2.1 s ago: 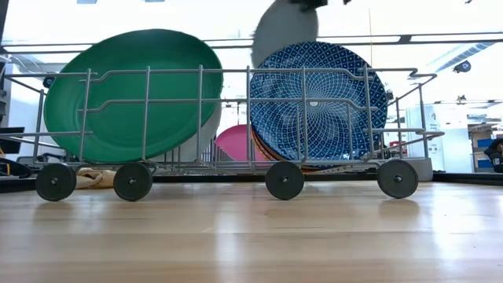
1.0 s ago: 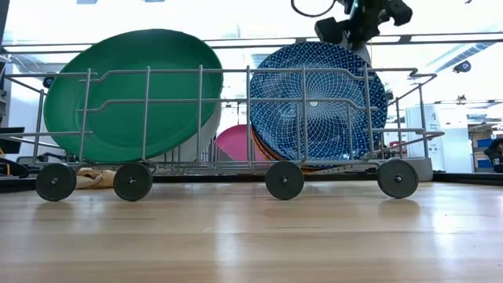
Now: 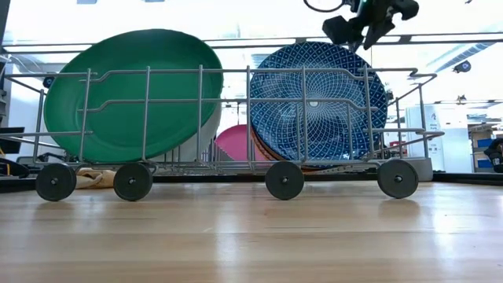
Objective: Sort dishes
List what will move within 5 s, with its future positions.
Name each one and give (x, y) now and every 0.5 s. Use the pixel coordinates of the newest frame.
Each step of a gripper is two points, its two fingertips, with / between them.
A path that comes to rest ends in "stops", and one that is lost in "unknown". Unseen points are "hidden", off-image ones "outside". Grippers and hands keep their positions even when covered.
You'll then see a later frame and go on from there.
left gripper: outside outside outside outside outside outside (108, 35)/(105, 34) (116, 41)/(112, 37) (116, 71)/(115, 64) (111, 76)/(111, 70) (110, 77)/(110, 72)
right gripper: (352, 53)/(365, 49) outside outside outside outside (415, 34)/(423, 0) (413, 50)/(404, 3) (413, 51)/(401, 7) (413, 53)/(400, 12) (413, 53)/(397, 15) (413, 54)/(396, 16)

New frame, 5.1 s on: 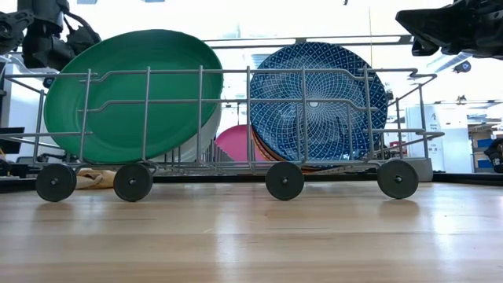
right gripper: (413, 54)/(396, 16) (413, 66)/(398, 31) (415, 72)/(409, 51) (416, 85)/(398, 64) (416, 89)/(398, 65) stops

